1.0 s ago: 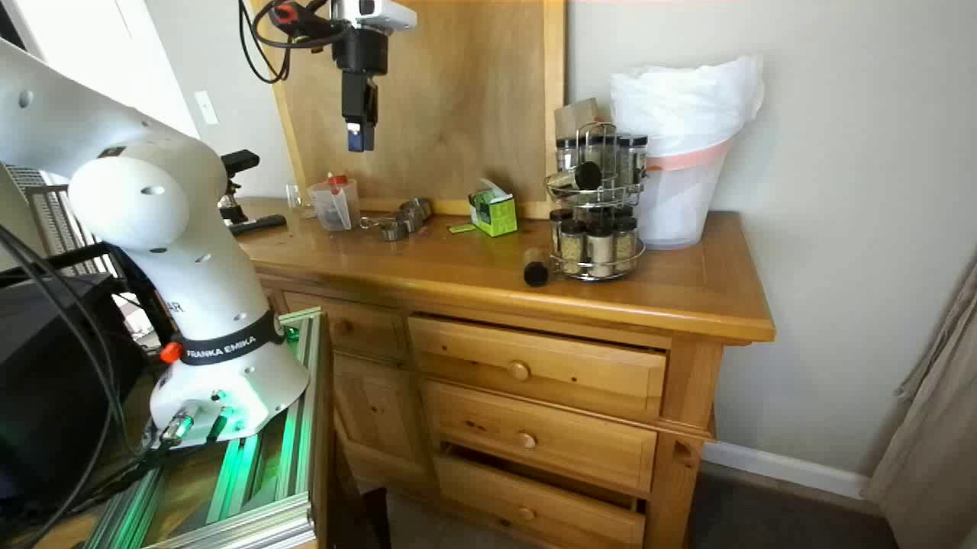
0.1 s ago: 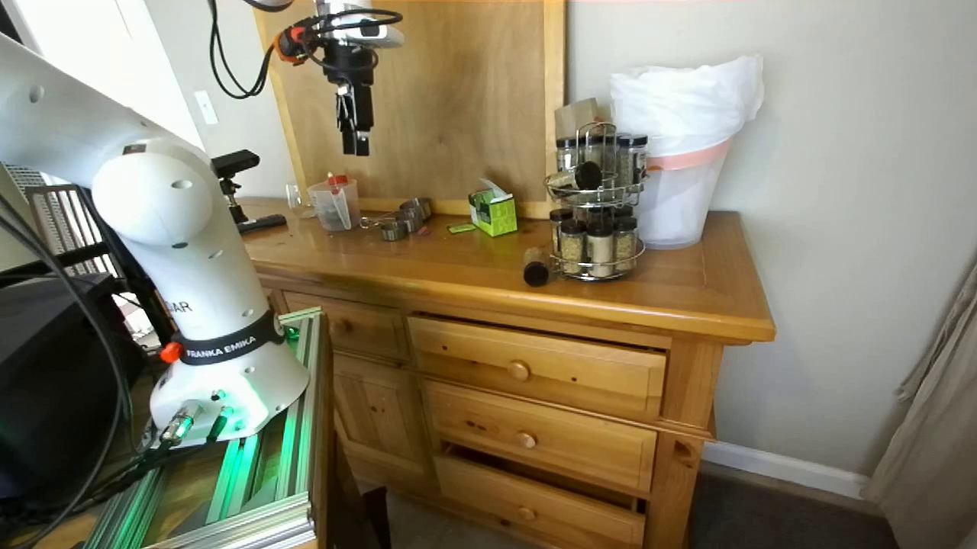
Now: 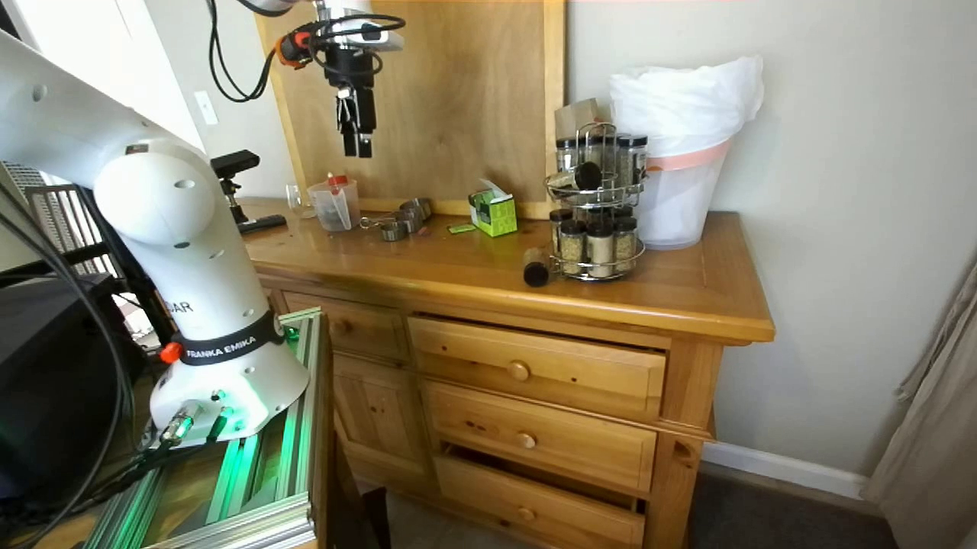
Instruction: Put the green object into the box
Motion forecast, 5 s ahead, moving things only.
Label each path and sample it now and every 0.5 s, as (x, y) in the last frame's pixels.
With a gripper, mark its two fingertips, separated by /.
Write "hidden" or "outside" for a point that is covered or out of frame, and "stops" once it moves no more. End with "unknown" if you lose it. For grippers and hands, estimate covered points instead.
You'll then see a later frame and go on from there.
gripper: (365, 157)/(352, 156) (377, 160)/(361, 160) (392, 160)/(376, 149) (413, 174)/(400, 162) (419, 175)/(408, 165) (437, 194)/(426, 185) (450, 220)/(438, 206) (454, 226)/(443, 212) (454, 224)/(444, 213) stops

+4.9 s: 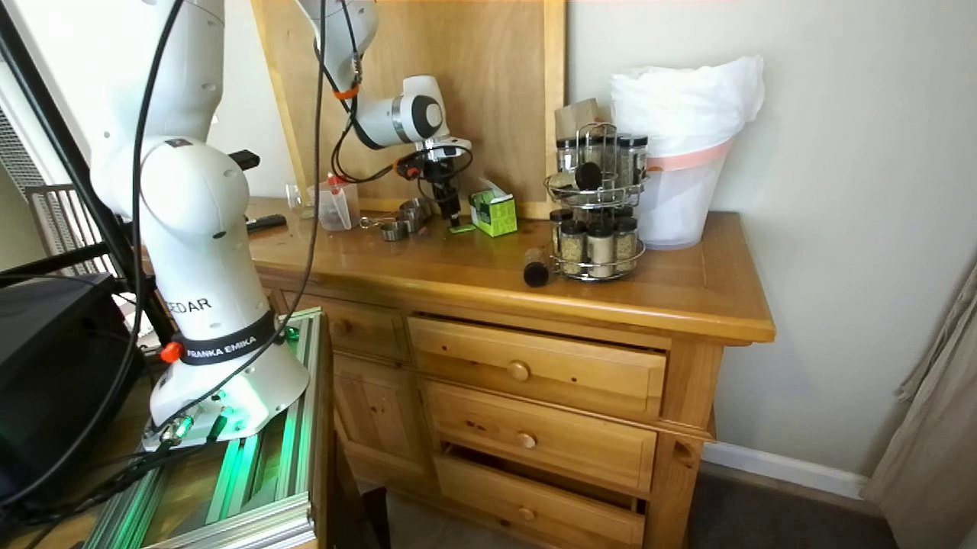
green tea packet: (463, 229) (466, 228) (462, 223) (444, 212) (426, 201) (433, 192) (442, 187) (468, 187) (477, 194) (482, 201) (485, 206)
gripper: (456, 226)/(447, 219) (459, 227)/(454, 223) (459, 225)/(459, 224) (456, 221)/(455, 221) (417, 187)/(417, 187) (425, 179)/(425, 179) (432, 175)/(431, 174) (455, 173)/(455, 173) (466, 169)/(466, 169) (485, 173)/(477, 175) (456, 169)/(432, 169)

